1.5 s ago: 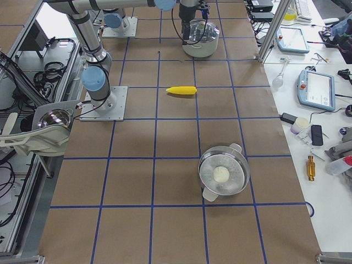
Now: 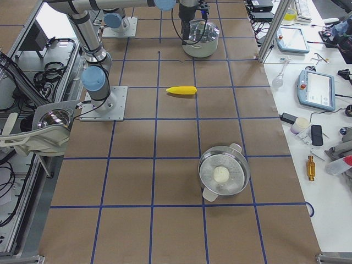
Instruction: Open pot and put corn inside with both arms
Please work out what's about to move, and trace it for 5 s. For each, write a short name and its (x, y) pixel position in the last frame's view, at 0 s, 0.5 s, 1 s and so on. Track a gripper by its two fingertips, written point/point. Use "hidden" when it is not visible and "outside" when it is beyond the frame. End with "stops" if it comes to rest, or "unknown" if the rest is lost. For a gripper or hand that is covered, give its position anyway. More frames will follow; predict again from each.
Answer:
yellow corn cob: (182, 90) (182, 90) (182, 90) (182, 90) (182, 90) (182, 90) (182, 90) (182, 90) (182, 90) (185, 87) (194, 74)
left gripper: (185, 44)/(185, 37) (185, 45)/(185, 38) (185, 45)/(185, 38) (185, 46)/(185, 39) (186, 64)/(186, 57) (187, 81)/(187, 74) (187, 90)/(187, 84) (187, 92)/(187, 85) (186, 93)/(186, 87) (188, 90)/(188, 85) (198, 77)/(198, 72)
right gripper: outside outside outside outside outside (205, 25)/(205, 19) (204, 28)/(204, 23) (204, 26)/(204, 22) (203, 25)/(203, 20) (202, 22)/(202, 18) (199, 16)/(199, 12)

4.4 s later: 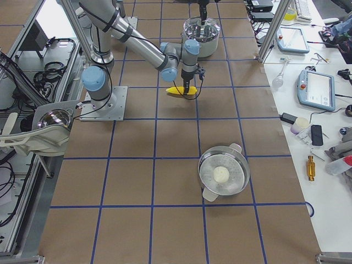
yellow corn cob: (182, 90) (191, 77) (201, 64) (203, 50) (204, 37) (204, 28) (202, 36) stops
glass pot lid: (201, 28) hidden hidden hidden hidden (195, 14) (195, 14) (195, 15) (195, 16) (197, 19) (201, 25)
left gripper: (186, 94)/(186, 89) (195, 81)/(195, 75) (204, 67)/(204, 62) (207, 54)/(207, 48) (208, 40)/(208, 35) (208, 30)/(207, 24) (207, 32)/(206, 26) (206, 36)/(205, 30) (205, 40)/(205, 33) (202, 44)/(202, 37) (197, 48)/(197, 41)
right gripper: (203, 23)/(203, 19) (200, 17)/(200, 14) (196, 12)/(196, 8) (195, 10)/(195, 6) (195, 10)/(195, 6) (195, 9)/(195, 5) (195, 9)/(195, 6) (196, 10)/(196, 6) (196, 11)/(196, 7) (198, 15)/(198, 11) (202, 20)/(202, 16)

